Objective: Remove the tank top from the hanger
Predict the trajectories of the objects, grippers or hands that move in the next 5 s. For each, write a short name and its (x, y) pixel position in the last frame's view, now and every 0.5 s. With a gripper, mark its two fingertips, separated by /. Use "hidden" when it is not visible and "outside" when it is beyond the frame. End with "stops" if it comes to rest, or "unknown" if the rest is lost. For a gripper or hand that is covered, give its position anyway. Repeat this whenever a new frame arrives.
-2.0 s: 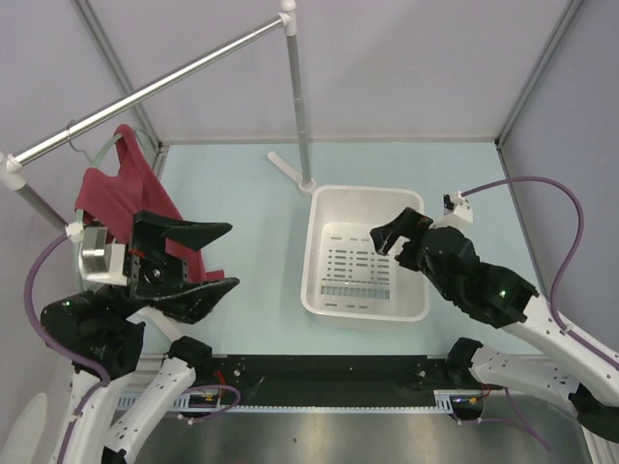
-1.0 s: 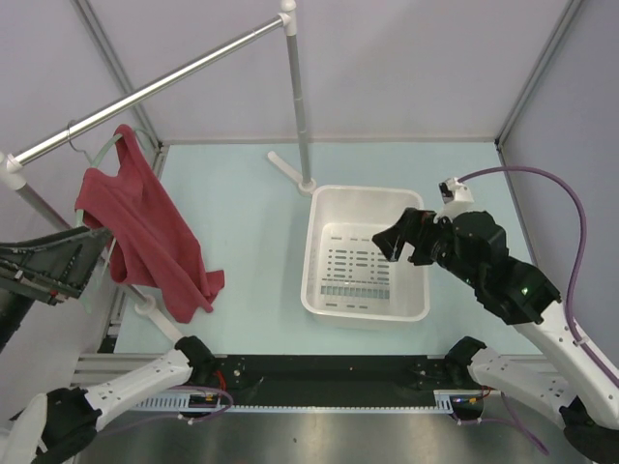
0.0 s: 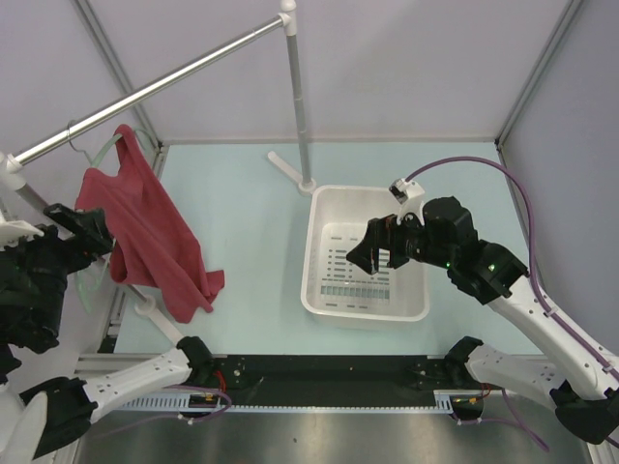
red tank top: (148, 224) (153, 224) (150, 215) (168, 189) (236, 210) (268, 244) (267, 245) (271, 243) (280, 230) (251, 241) (214, 219)
pale green hanger: (112, 213) (118, 211) (114, 201) (134, 177) (225, 187) (251, 213) (248, 217) (248, 217) (242, 220) (225, 190) (209, 172)
robot's left gripper: (58, 221)/(102, 205) (96, 224)/(107, 220) (101, 212)/(105, 211) (120, 190)/(124, 190) (182, 212)/(186, 214) (214, 228)/(216, 230) (210, 234)/(213, 237) (211, 234)/(213, 237) (196, 240)/(199, 242) (180, 213)/(183, 215) (175, 193)/(179, 194)
robot's right gripper: (347, 256)/(373, 244) (345, 258)/(371, 246) (345, 258)/(372, 245) (346, 256)/(373, 245) (342, 249)/(369, 235) (296, 195)/(323, 178) (303, 181)/(314, 176) (327, 171)/(329, 171) (361, 172)/(362, 172) (324, 206)/(348, 200) (247, 245)/(275, 212)

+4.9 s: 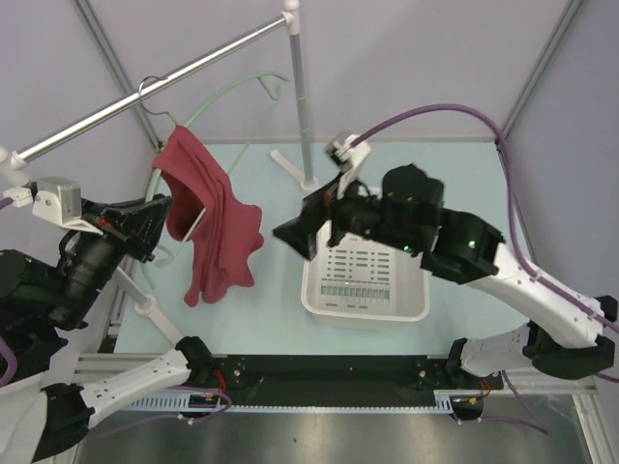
red tank top: (208, 215) (242, 238) (252, 248) (249, 248) (254, 259) (268, 267) (271, 275) (271, 277) (269, 279) (270, 310) (270, 317)
pale green hanger: (205, 166) (227, 198) (234, 210) (231, 207) (258, 196) (275, 205) (277, 207) (270, 211) (252, 211) (220, 187) (203, 182)
robot's left gripper: (169, 193)/(172, 194) (202, 215)/(205, 217) (203, 234)/(206, 236) (201, 233)/(204, 235) (201, 233)/(219, 254) (191, 215)/(211, 239) (238, 183)/(260, 193) (230, 159)/(250, 156) (244, 160)/(253, 158) (219, 155)/(219, 155) (215, 149)/(215, 149)
robot's right gripper: (272, 230)/(300, 201) (229, 213)/(260, 191) (254, 163)/(278, 163) (238, 160)/(246, 164) (245, 168)/(245, 168) (263, 179)/(263, 179) (268, 193)/(268, 193) (258, 198)/(258, 198) (239, 205)/(239, 205) (214, 202)/(214, 202) (253, 203)/(271, 199)

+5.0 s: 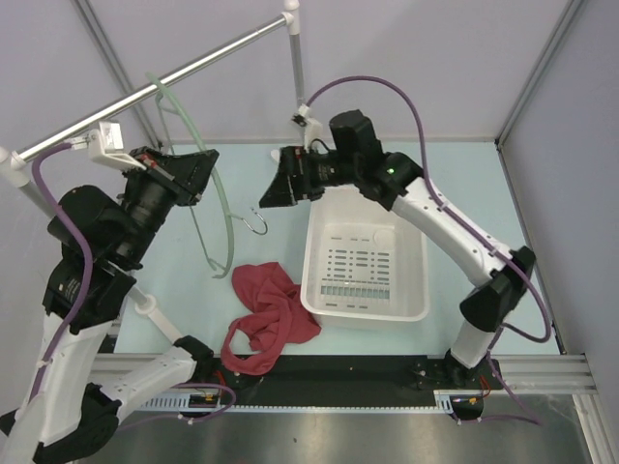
red tank top: (270, 317) (270, 317) (270, 317) (270, 317) (270, 317) (270, 317) (270, 317) (270, 317) (270, 317) (269, 314) (256, 255)
pale green hanger: (203, 182) (205, 198) (208, 213) (234, 193) (230, 156) (207, 137) (196, 132) (198, 129) (221, 127) (213, 122) (222, 128)
robot's left gripper: (214, 149)/(214, 149) (195, 160)/(195, 160) (181, 167)/(181, 167) (181, 194)/(179, 187) (149, 227)/(168, 230) (192, 243)/(218, 249) (227, 265)/(256, 265) (243, 296)/(269, 289) (253, 317)/(280, 303) (260, 324)/(281, 309) (257, 267)/(257, 267)
robot's right gripper: (259, 205)/(278, 200) (269, 298)/(282, 262) (264, 272)/(269, 266) (296, 259)/(298, 256) (277, 199)/(280, 197) (249, 177)/(252, 175) (234, 173)/(236, 171) (231, 178)/(243, 168) (277, 187)/(306, 167) (344, 210)/(375, 193) (376, 229)/(407, 215)

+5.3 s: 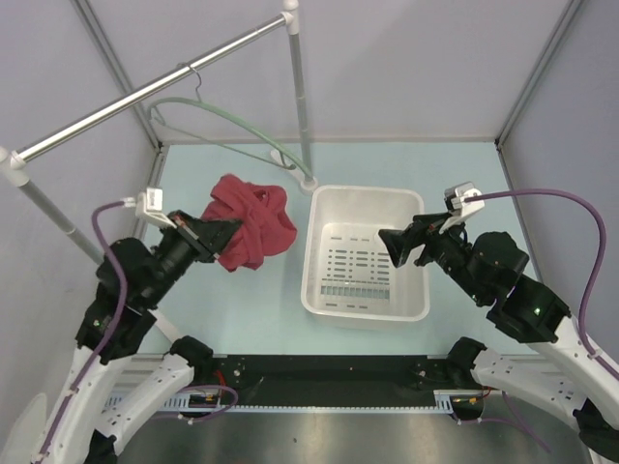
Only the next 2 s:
red tank top: (250, 222) (312, 223) (350, 250) (351, 268) (351, 268)
pale green hanger: (227, 131) (218, 131) (213, 125) (212, 123) (221, 131)
robot's left gripper: (241, 218)/(241, 218) (341, 219)/(341, 219) (342, 236)/(354, 242) (309, 239)/(331, 258) (272, 282)/(283, 298)
robot's right gripper: (379, 230)/(411, 217) (397, 227)/(430, 217) (406, 237)/(436, 235) (422, 238)/(450, 251) (441, 273)/(461, 296)

